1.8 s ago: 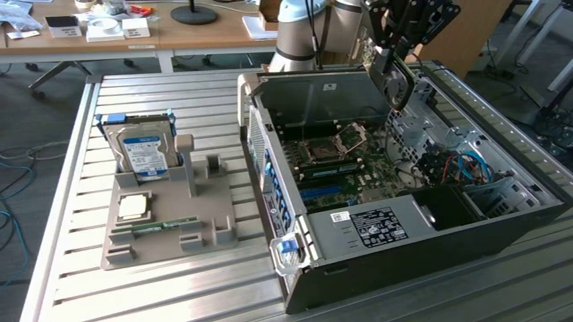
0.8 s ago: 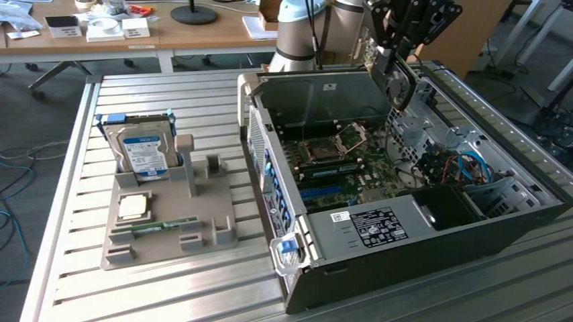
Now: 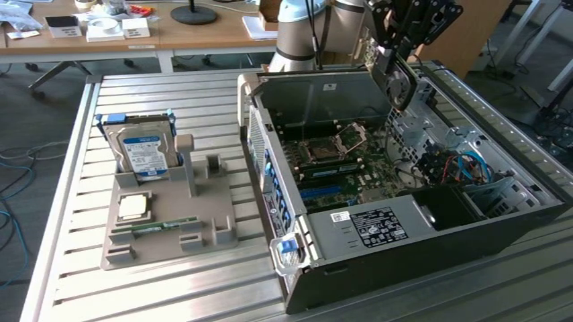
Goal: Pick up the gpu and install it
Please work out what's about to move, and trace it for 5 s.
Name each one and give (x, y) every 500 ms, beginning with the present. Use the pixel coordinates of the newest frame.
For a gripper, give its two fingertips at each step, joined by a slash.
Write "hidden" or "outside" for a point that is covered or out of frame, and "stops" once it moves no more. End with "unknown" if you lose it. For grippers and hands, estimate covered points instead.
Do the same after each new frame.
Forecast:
green graphics card with black cooler: (389, 72) (390, 72) (391, 72) (392, 72) (394, 72) (399, 72) (405, 72) (410, 72) (415, 72) (420, 72) (419, 73)
gripper: (394, 68)/(384, 69) (395, 68)/(385, 69) (396, 68)/(386, 69) (397, 68)/(387, 69) (398, 68)/(388, 69) (402, 68)/(392, 69) (408, 68)/(399, 68) (416, 67)/(406, 68) (422, 67)/(412, 68) stops

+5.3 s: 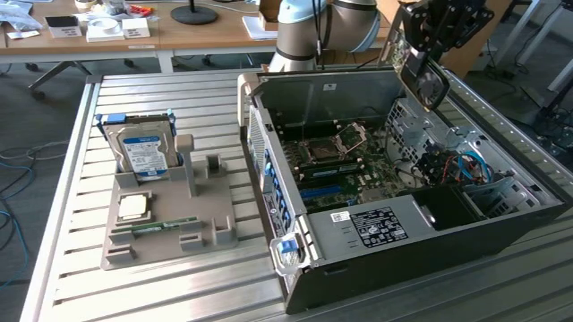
green graphics card with black cooler: (419, 73) (416, 77) (413, 81) (410, 85) (408, 89) (406, 93) (406, 95) (406, 96) (406, 98) stops
gripper: (424, 70)/(415, 70) (422, 75)/(412, 76) (419, 80)/(410, 81) (417, 85)/(408, 85) (415, 90)/(406, 90) (412, 94)/(404, 95) (411, 98)/(402, 99) (411, 98)/(403, 99) (414, 99)/(405, 100) (412, 103)/(403, 104) (412, 104)/(403, 105)

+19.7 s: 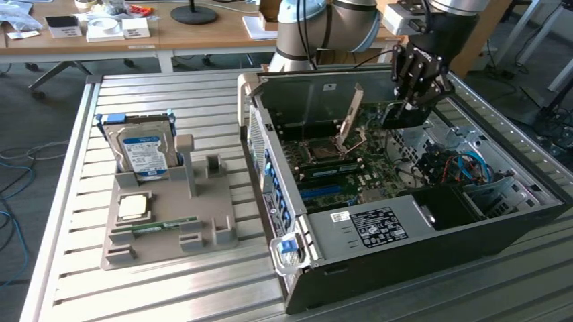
green graphics card with black cooler: (386, 115) (385, 117) (384, 119) (384, 120) (381, 123) (378, 125) (375, 126) (372, 128) stops
gripper: (396, 110)/(401, 116) (394, 113)/(399, 120) (394, 114)/(399, 120) (393, 114)/(398, 120) (391, 117)/(395, 123) (387, 120)/(392, 126) (383, 122)/(387, 129) (379, 124)/(383, 130) stops

